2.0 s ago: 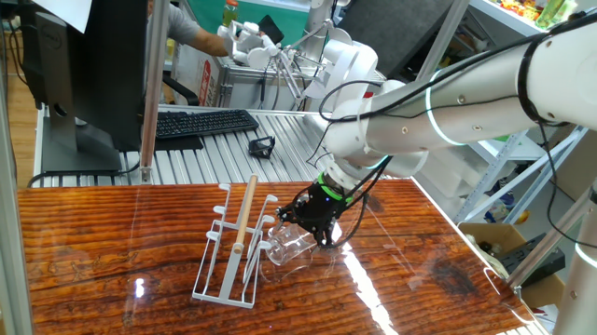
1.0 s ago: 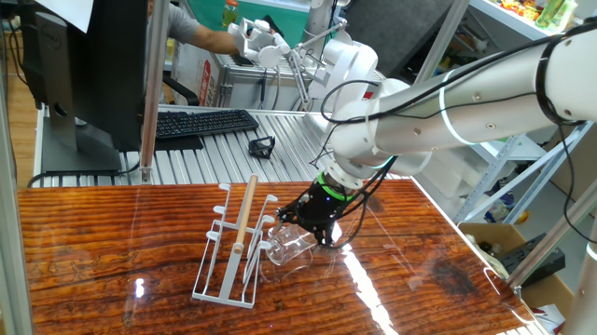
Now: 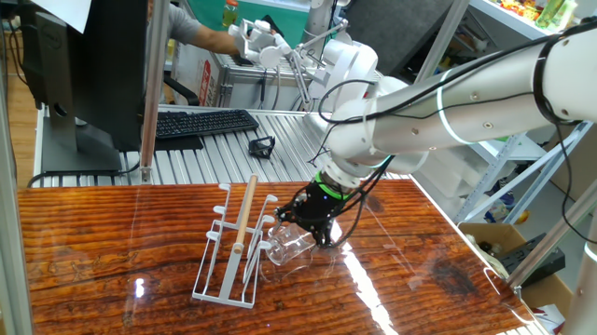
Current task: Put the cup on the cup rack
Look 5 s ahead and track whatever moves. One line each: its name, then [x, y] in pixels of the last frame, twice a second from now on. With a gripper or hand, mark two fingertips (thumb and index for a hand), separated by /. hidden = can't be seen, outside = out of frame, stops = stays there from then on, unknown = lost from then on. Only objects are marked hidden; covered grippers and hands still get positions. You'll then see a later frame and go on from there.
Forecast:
gripper: [276, 231]/[309, 252] [273, 232]/[306, 253] [270, 232]/[302, 255] [270, 229]/[300, 253] [269, 230]/[298, 255] [267, 231]/[295, 256] stops

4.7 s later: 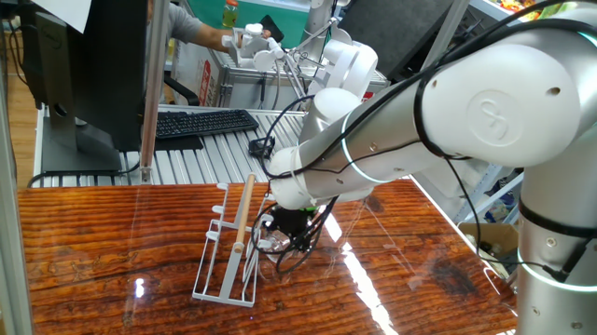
clear glass cup with handle: [285, 242] [285, 242] [287, 242] [289, 243] [291, 243] [292, 242] [294, 240] [294, 243] [290, 253] stops
gripper: [268, 237]/[292, 253] [268, 238]/[293, 253] [271, 237]/[297, 252] [275, 239]/[301, 253] [277, 239]/[304, 252] [278, 239]/[305, 251] [281, 235]/[308, 247] stops

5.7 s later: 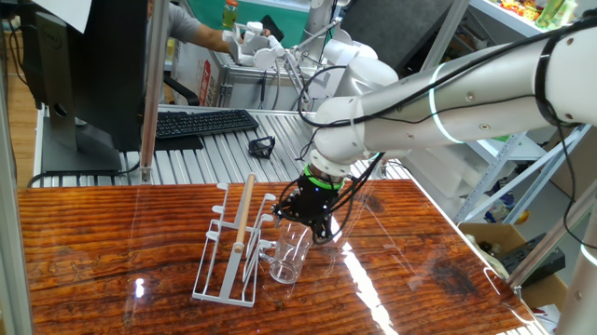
human hand: [252, 39]/[268, 33] [251, 43]/[268, 37] [251, 48]/[268, 43] [249, 58]/[266, 54] [248, 61]/[265, 57] stops

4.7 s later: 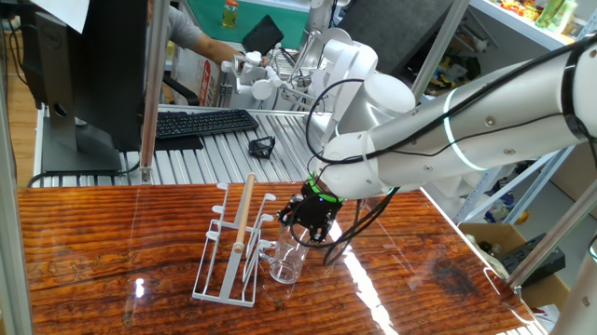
human hand: [249, 64]/[266, 61] [248, 64]/[265, 61] [248, 67]/[264, 63] [248, 68]/[265, 65] [248, 67]/[265, 64] [248, 61]/[265, 58] [248, 55]/[265, 50] [247, 48]/[264, 42] stops
gripper: [282, 232]/[304, 244] [276, 228]/[311, 248] [275, 234]/[310, 254] stops

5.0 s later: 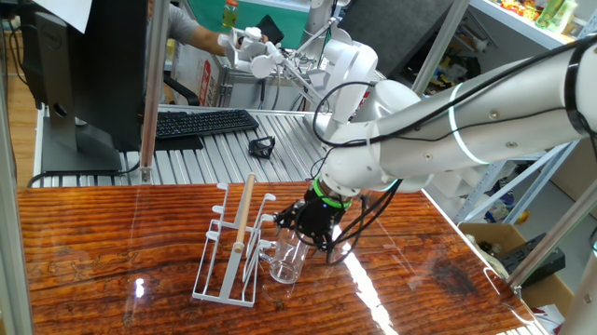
gripper: [275, 236]/[310, 255] [270, 240]/[305, 260] [267, 244]/[301, 265] [266, 247]/[301, 266] [265, 250]/[300, 267] [266, 253]/[298, 268] [269, 255]/[296, 266] [270, 255]/[297, 265] [273, 258]/[299, 267] [274, 258]/[301, 267] [276, 255]/[303, 265]

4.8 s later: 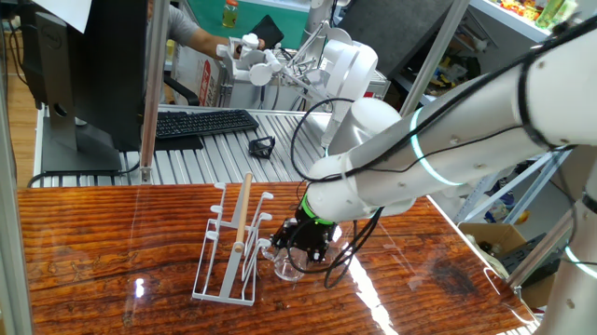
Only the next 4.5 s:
clear glass cup with handle: [293, 255] [295, 254] [298, 254] [301, 250] [304, 246] [307, 242] [309, 238] [311, 234] [313, 228] [311, 223]
human hand: [245, 49]/[263, 44] [246, 47]/[264, 41] [247, 45]/[265, 38] [249, 42]/[266, 35] [250, 40]/[267, 33] [252, 38]/[268, 31] [255, 36]/[268, 28] stops
gripper: [276, 256]/[303, 265] [278, 254]/[305, 264] [282, 254]/[309, 264] [283, 251]/[311, 261] [285, 245]/[313, 255] [288, 240]/[315, 252] [290, 235]/[315, 249] [292, 231]/[316, 248] [294, 225]/[316, 245] [291, 216]/[312, 237]

